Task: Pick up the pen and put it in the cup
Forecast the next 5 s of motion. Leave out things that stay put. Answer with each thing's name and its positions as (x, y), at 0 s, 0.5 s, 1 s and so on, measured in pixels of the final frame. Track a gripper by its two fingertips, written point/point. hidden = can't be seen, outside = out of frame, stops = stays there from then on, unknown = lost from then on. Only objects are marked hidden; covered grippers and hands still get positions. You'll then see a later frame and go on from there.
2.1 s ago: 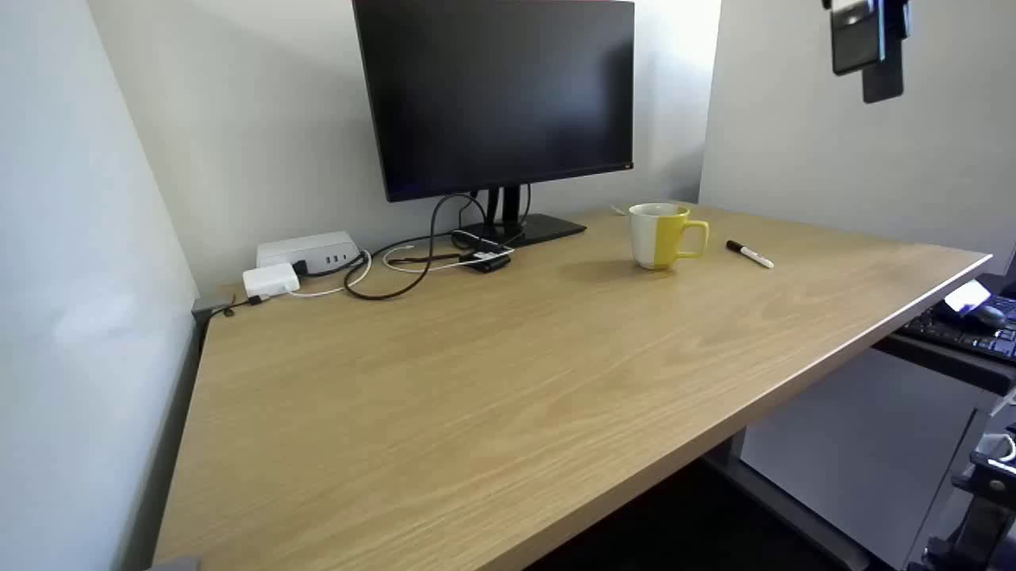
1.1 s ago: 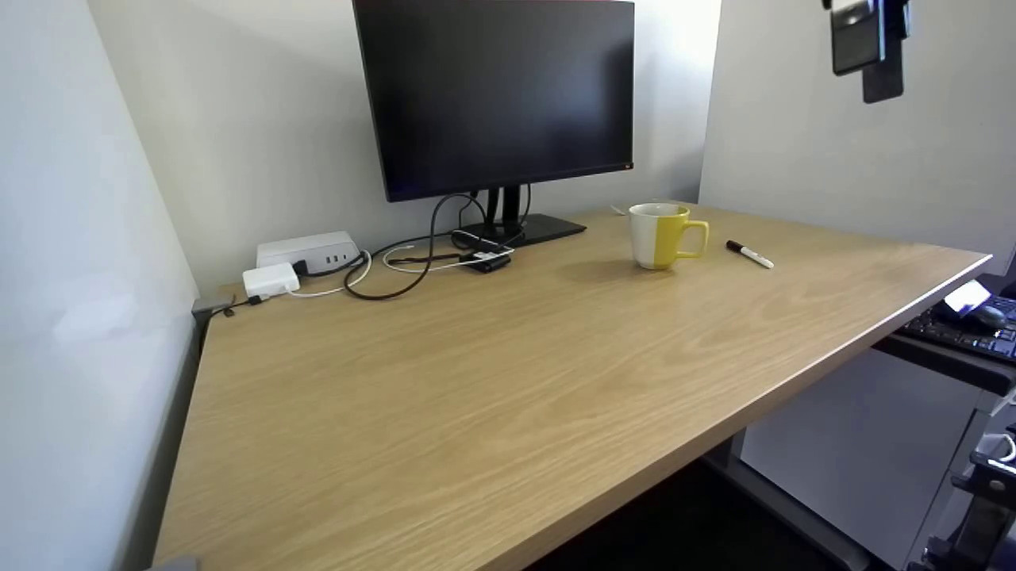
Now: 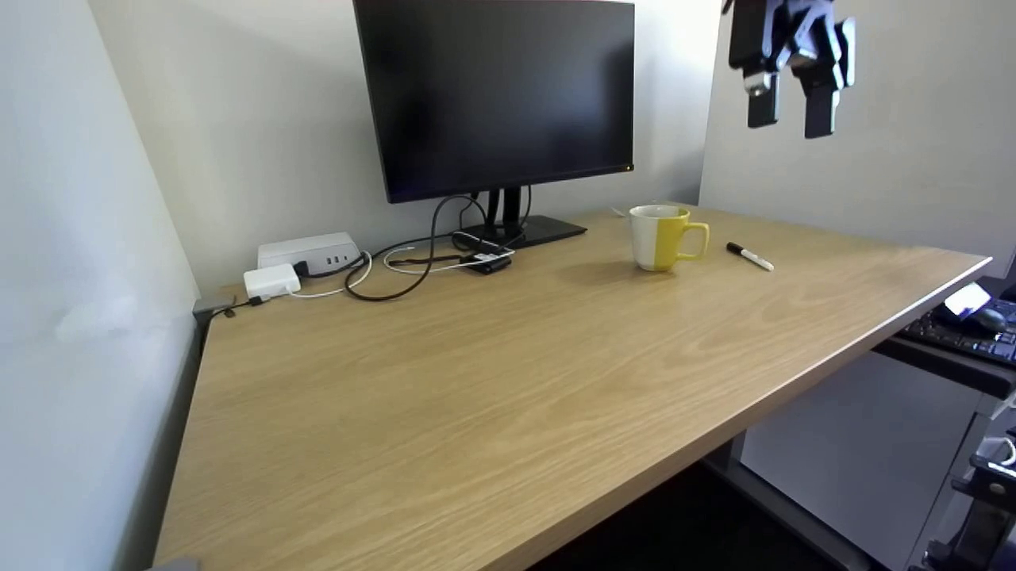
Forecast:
gripper: (814, 131)/(766, 121) (789, 157)/(731, 152) (805, 180)/(744, 178) (812, 214)/(750, 214) (804, 232)/(746, 231) (812, 234)/(753, 231) (811, 234)/(753, 231) (812, 234)/(753, 232) (813, 243)/(760, 245) (797, 243)/(750, 248) (789, 251)/(747, 256)

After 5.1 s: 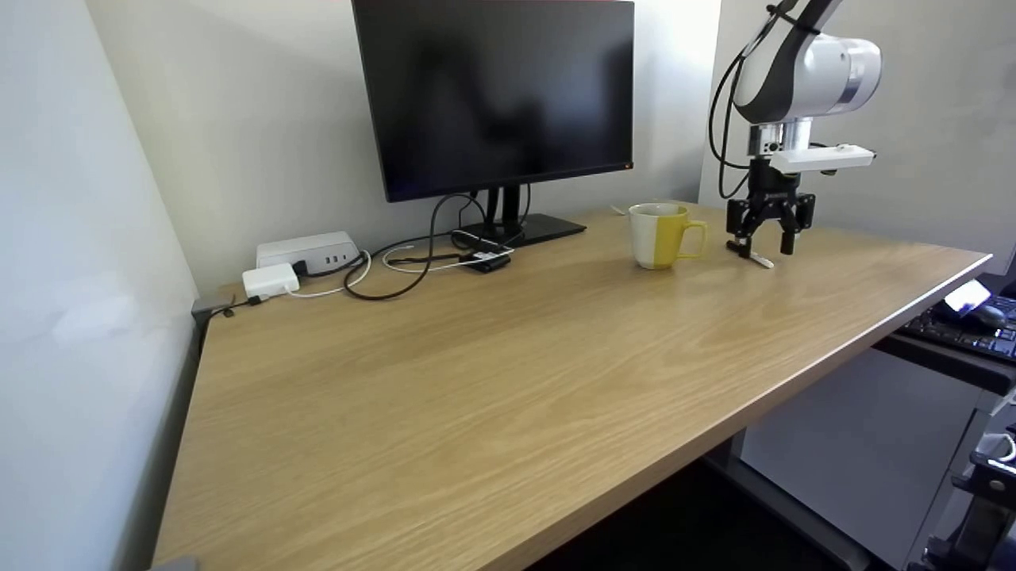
white pen with black cap: (751, 255) (746, 255) (742, 242) (739, 221) (753, 179) (745, 144) (725, 116) (706, 117) (689, 127) (680, 140) (678, 157)
gripper: (785, 253)/(747, 257) (762, 259)/(747, 261) (755, 256)/(749, 257) (748, 234)/(741, 234) (764, 183)/(758, 183) (763, 140)/(756, 140) (737, 113)/(729, 110) (717, 117)/(710, 113) (698, 124)/(691, 120) (691, 134)/(683, 131) (686, 155)/(679, 152)

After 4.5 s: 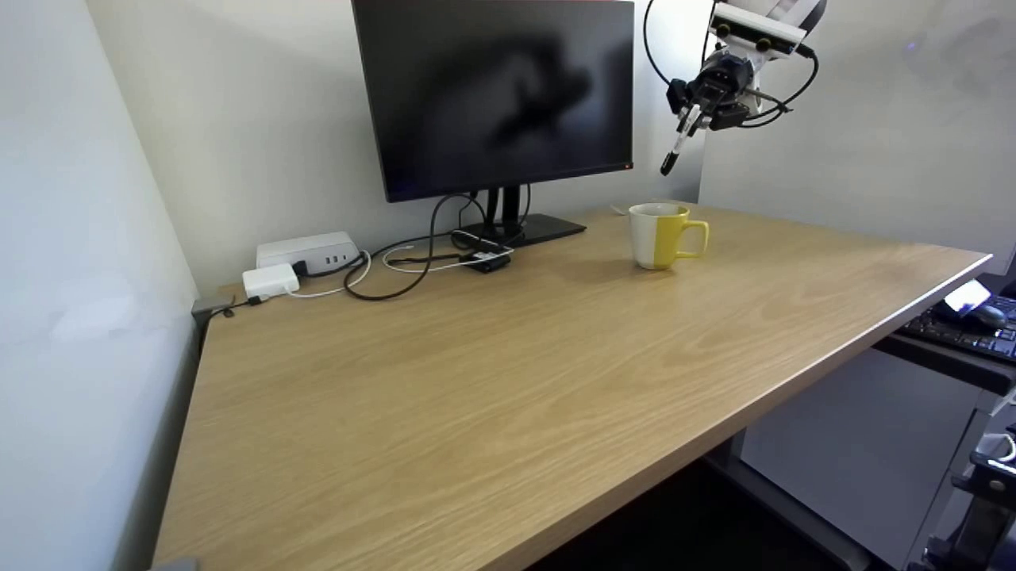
white pen with black cap: (679, 141) (678, 159) (677, 176) (670, 198) (659, 223) (652, 233) stops
gripper: (690, 135)/(683, 131) (686, 156)/(679, 153) (686, 169)/(679, 167) (681, 182)/(673, 180) (680, 187)/(670, 183) (694, 189)/(656, 176) (702, 176)/(651, 159) (705, 145)/(655, 130) (701, 109)/(654, 96) (695, 94)/(651, 88) (708, 89)/(669, 91)

